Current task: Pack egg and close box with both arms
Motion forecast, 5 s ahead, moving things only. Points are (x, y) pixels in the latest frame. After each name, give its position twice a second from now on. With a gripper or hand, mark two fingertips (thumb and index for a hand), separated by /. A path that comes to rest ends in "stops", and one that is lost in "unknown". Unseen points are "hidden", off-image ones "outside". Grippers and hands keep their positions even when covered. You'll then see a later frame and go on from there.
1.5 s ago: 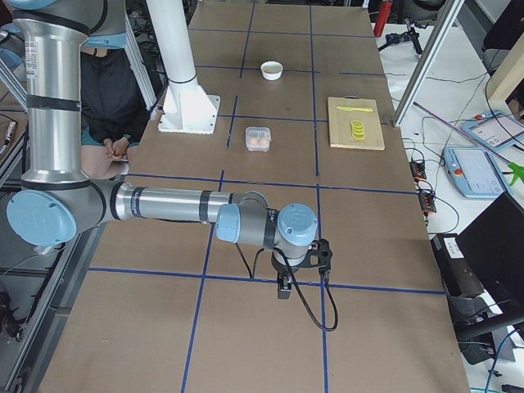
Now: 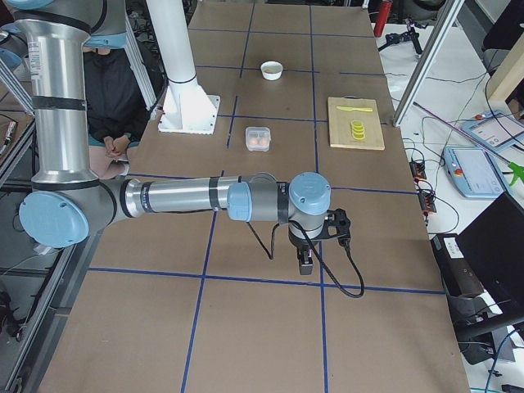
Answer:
robot's left gripper: outside/(314, 0) (310, 16)/(306, 21) (292, 38)/(290, 45) (276, 55)/(275, 63) (272, 61)/(271, 68) (270, 63)/(269, 71) (270, 66)/(269, 73) (270, 67)/(269, 74) stops

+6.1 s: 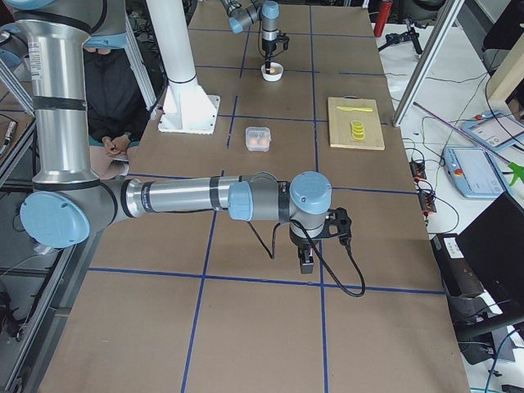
brown egg: (271, 70) (275, 64) (285, 73) (281, 90) (273, 109) (267, 122) (265, 126) (263, 133) (263, 136) (263, 136) hidden
hand on the left: (114, 147)/(111, 155) (114, 147)/(111, 155) (114, 147)/(111, 155) (114, 146)/(112, 153) (113, 145)/(113, 152) (115, 146)/(114, 153) (121, 152)/(117, 158) (125, 154)/(121, 161) stops
hand on the right: (111, 145)/(114, 152) (111, 145)/(114, 152) (111, 145)/(114, 152) (111, 144)/(114, 151) (111, 143)/(114, 150) (108, 120)/(109, 126) (99, 63)/(95, 66) (91, 70)/(86, 73) (90, 80)/(85, 82) (93, 79)/(87, 82) outside
robot's left gripper: (268, 69)/(267, 74) (272, 62)/(271, 66) (286, 73)/(284, 76) (279, 96)/(274, 96) (269, 118)/(264, 118) (268, 125)/(262, 125) (265, 129)/(259, 130) (266, 128)/(257, 129) (273, 120)/(263, 121) (285, 97)/(277, 99) (303, 64)/(296, 69)
robot's right gripper: (300, 237)/(304, 266) (301, 236)/(305, 265) (301, 234)/(305, 264) (302, 234)/(306, 263) (302, 234)/(305, 264) (301, 236)/(304, 265) (301, 236)/(304, 266) (301, 235)/(305, 265) (302, 233)/(306, 262) (304, 201)/(305, 228) (298, 172)/(298, 195)

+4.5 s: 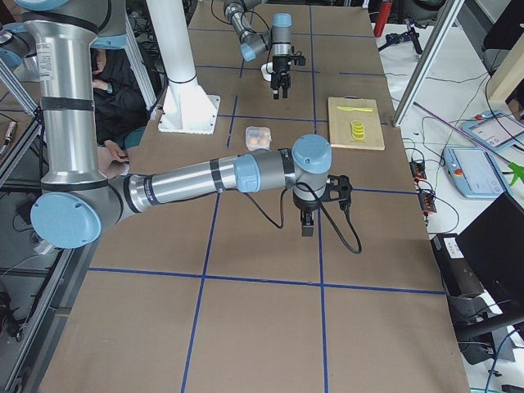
robot's left gripper: (284, 99)/(276, 100) (302, 66)/(295, 71) (322, 33)/(316, 41) (330, 17)/(323, 27) (332, 14)/(324, 23) (332, 11)/(323, 21) (327, 8)/(319, 18) outside outside outside outside
robot's right gripper: (305, 203)/(306, 230) (298, 173)/(299, 196) (285, 157)/(284, 174) (265, 157)/(265, 157) (254, 143)/(254, 143) (254, 114)/(254, 114) (261, 92)/(261, 96) (287, 93)/(288, 110) (306, 137)/(313, 154) (304, 205)/(315, 228) (300, 245)/(308, 273)

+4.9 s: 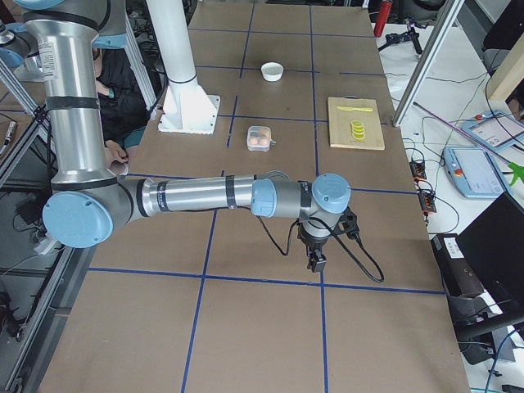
robot's right gripper: (300, 239)/(309, 266) (295, 257)/(301, 286) (291, 260)/(295, 290) (290, 261)/(293, 292) (288, 263)/(291, 294) (292, 262)/(293, 293) (293, 244)/(293, 274) (293, 240)/(292, 269) (298, 240)/(297, 269) stops

